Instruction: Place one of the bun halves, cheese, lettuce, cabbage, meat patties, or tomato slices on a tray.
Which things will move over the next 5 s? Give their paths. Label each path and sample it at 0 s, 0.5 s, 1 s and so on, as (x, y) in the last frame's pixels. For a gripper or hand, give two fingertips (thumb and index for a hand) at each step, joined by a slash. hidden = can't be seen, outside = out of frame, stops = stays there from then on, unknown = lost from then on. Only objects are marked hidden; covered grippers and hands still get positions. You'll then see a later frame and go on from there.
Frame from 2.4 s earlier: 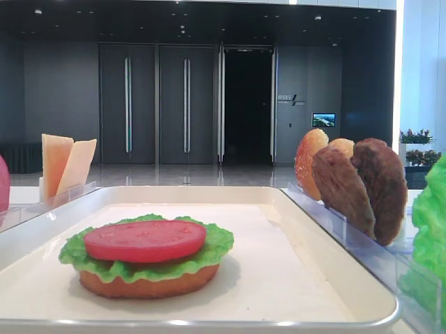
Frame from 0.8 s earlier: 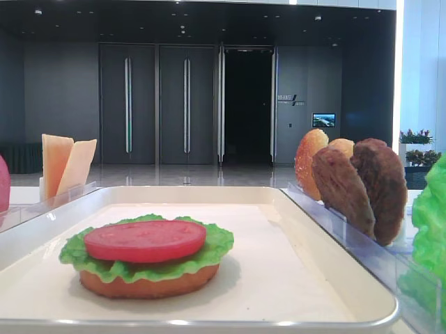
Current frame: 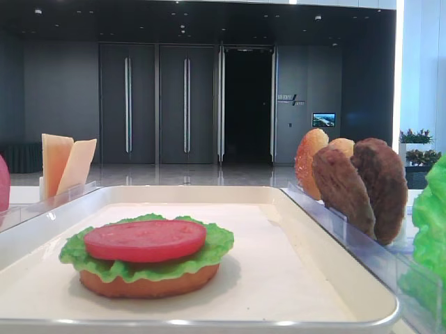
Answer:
robot's right gripper: outside outside (438, 52)/outside (346, 43)/(424, 55) (273, 65)/(346, 78) (257, 102)/(323, 111) (256, 139)/(319, 143) (268, 158)/(328, 156) (283, 174)/(336, 167) (297, 173)/(340, 166) (308, 184)/(345, 176)

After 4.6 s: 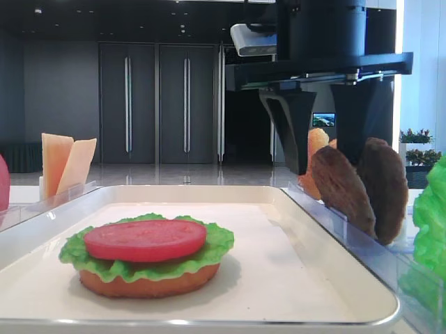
brown meat patty: (344, 193) (347, 193) (348, 187) (347, 134) (292, 68) (194, 50) (129, 64) (109, 129) (113, 165) (120, 180) (127, 191)
robot's right gripper: (298, 176)/(341, 169) (313, 183)/(341, 177) (327, 179)/(342, 175) (330, 119)/(345, 117) (280, 29)/(297, 36) (190, 11)/(209, 27) (130, 14)/(147, 35) (117, 94)/(133, 111) (129, 141)/(145, 156) (134, 142)/(150, 156) (134, 154)/(150, 169)

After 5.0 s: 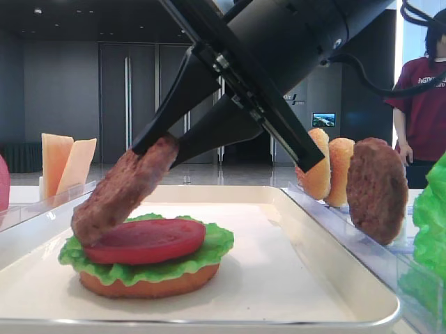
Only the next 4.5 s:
brown meat patty: (125, 190) (144, 204) (152, 224) stops
human hand on the left: (411, 162)/(408, 166) outside outside outside outside outside outside outside (298, 177)/(295, 181) (292, 178)/(289, 182)
robot's right gripper: (134, 154)/(150, 168) (118, 146)/(178, 195) (148, 91)/(211, 136) (272, 40)/(323, 75) outside outside stops

